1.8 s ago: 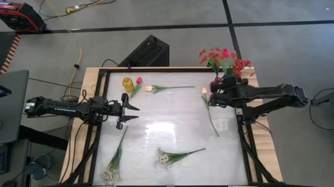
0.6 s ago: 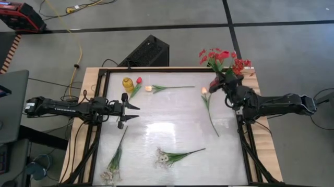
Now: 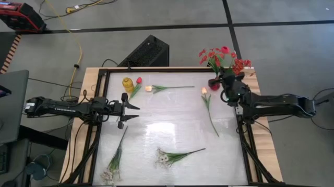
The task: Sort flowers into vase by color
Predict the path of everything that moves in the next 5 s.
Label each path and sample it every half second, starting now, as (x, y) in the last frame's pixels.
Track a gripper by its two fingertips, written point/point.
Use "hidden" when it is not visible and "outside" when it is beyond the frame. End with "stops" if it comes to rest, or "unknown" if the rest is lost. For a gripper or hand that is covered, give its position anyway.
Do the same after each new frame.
red tulip: (221, 65) (220, 64) (219, 69) (219, 76) (217, 77) stops
red tulip: (131, 97) (131, 97) (131, 97) (131, 97) (131, 97) (131, 97) (131, 97) (131, 97) (131, 97) (133, 97) (140, 94)
pale yellow tulip: (166, 88) (166, 88) (166, 88) (166, 88) (166, 88) (166, 88) (166, 88) (166, 88) (166, 88) (166, 88) (175, 94)
robot's left gripper: (140, 109)/(139, 115) (140, 110)/(139, 116) (140, 110)/(139, 116) (140, 110)/(139, 116) (140, 109)/(139, 116) (140, 109)/(139, 116) (139, 106)/(139, 111) (130, 102)/(134, 105) (126, 99)/(130, 102) (129, 103)/(130, 104) (138, 101)/(138, 101)
robot's right gripper: (221, 66)/(221, 66) (220, 66)/(220, 66) (219, 68)/(223, 67) (217, 71)/(222, 70) (216, 76)/(220, 74) (211, 88)/(214, 86) (207, 109)/(209, 106) (198, 119)/(200, 115) (194, 126)/(195, 122) (192, 129)/(193, 125) (185, 136)/(186, 131)

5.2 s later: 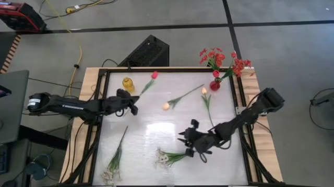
red tulip: (144, 91) (153, 119) (155, 122) (158, 126) (160, 128) (162, 124) (163, 120) (165, 119) (185, 109) (211, 91) (226, 78)
robot's left gripper: (140, 97)/(140, 97) (145, 123)/(145, 123) (147, 128)/(147, 128) (145, 128)/(145, 128) (153, 131)/(153, 131) (155, 127)/(155, 127) (156, 123)/(156, 123) (155, 124)/(155, 124) (155, 118)/(154, 123) stops
robot's right gripper: (178, 138)/(179, 133) (159, 131)/(160, 126) (156, 130)/(155, 125) (155, 129)/(155, 121) (155, 130)/(155, 122) (156, 130)/(155, 122) (155, 128)/(155, 120) (155, 124)/(155, 124) (177, 113)/(177, 113) (207, 94)/(207, 94) (222, 81)/(223, 81)

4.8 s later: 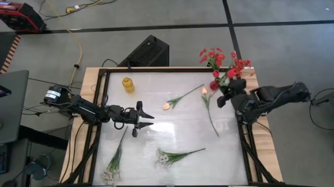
red tulip: (224, 81) (229, 73) (230, 65) (227, 63) (224, 63) (221, 64) (218, 67) stops
robot's right gripper: (218, 86)/(218, 86) (227, 75)/(227, 75) (225, 66)/(226, 66) (223, 66)/(223, 66) (221, 66)/(221, 66) (221, 67)/(225, 66) (224, 73)/(231, 71) (213, 88)/(217, 84) (206, 123)/(209, 119) (208, 119)/(213, 116) (206, 116)/(210, 114)

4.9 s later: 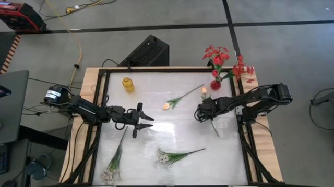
pale yellow tulip: (208, 109) (189, 103) (171, 97) (162, 101) (161, 103) (155, 96) (140, 77) (128, 60) (124, 56) (121, 57) (119, 63)
robot's left gripper: (154, 120)/(153, 125) (154, 120)/(153, 125) (155, 119)/(154, 124) (164, 117)/(163, 123) (166, 116)/(165, 121) (166, 119)/(166, 119) (149, 93)/(149, 93) (131, 71)/(131, 71) (125, 69)/(125, 69) (124, 71)/(124, 71) (124, 74)/(126, 75)
robot's right gripper: (206, 115)/(210, 113) (203, 116)/(203, 116) (174, 108)/(174, 108) (162, 113)/(162, 113) (162, 114)/(162, 114) (162, 118)/(162, 115) (168, 124)/(169, 119) stops

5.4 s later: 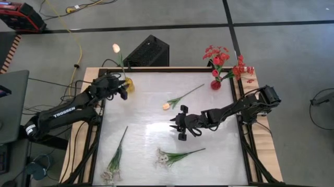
pale yellow tulip: (181, 98) (181, 98) (181, 98) (181, 98) (181, 98) (181, 98) (181, 99) (163, 108) (146, 115) (140, 114) (139, 111)
robot's left gripper: (126, 81)/(130, 84) (136, 100)/(137, 104) (141, 118)/(140, 123) (145, 121)/(144, 127) (146, 120)/(145, 126) (146, 121)/(145, 126) (145, 121)/(145, 126) (145, 121)/(145, 126) (145, 116)/(145, 122) stops
robot's right gripper: (170, 126)/(170, 121) (174, 134)/(173, 129) (187, 155)/(185, 150) (189, 150)/(188, 145) (179, 115)/(178, 110) (183, 99)/(182, 95) (184, 99)/(184, 97) (172, 105)/(172, 105) (146, 120)/(146, 120) (142, 115)/(142, 115) (142, 113)/(142, 113)

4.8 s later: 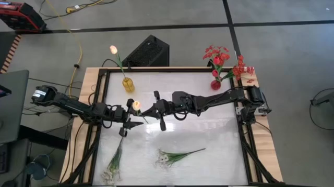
pale yellow tulip: (139, 111) (139, 109) (139, 106) (122, 83) (119, 67) (119, 62) (121, 60) (123, 62) (124, 66) (126, 66) (128, 66)
robot's left gripper: (145, 116)/(144, 123) (147, 117)/(147, 120) (146, 113)/(146, 113) (130, 88)/(130, 88) (123, 72)/(123, 72) (124, 69)/(124, 69) (125, 67)/(125, 67) (126, 70)/(126, 70) (127, 72)/(127, 72) (125, 75)/(128, 77) (127, 82)/(129, 85)
robot's right gripper: (142, 113)/(142, 113) (142, 114)/(142, 113) (145, 111)/(145, 107) (170, 120)/(169, 114) (171, 131)/(170, 126) (171, 132)/(170, 127) (171, 132)/(170, 127) (171, 132)/(170, 127) (171, 132)/(170, 127) (172, 132)/(171, 128) (178, 143)/(177, 138)

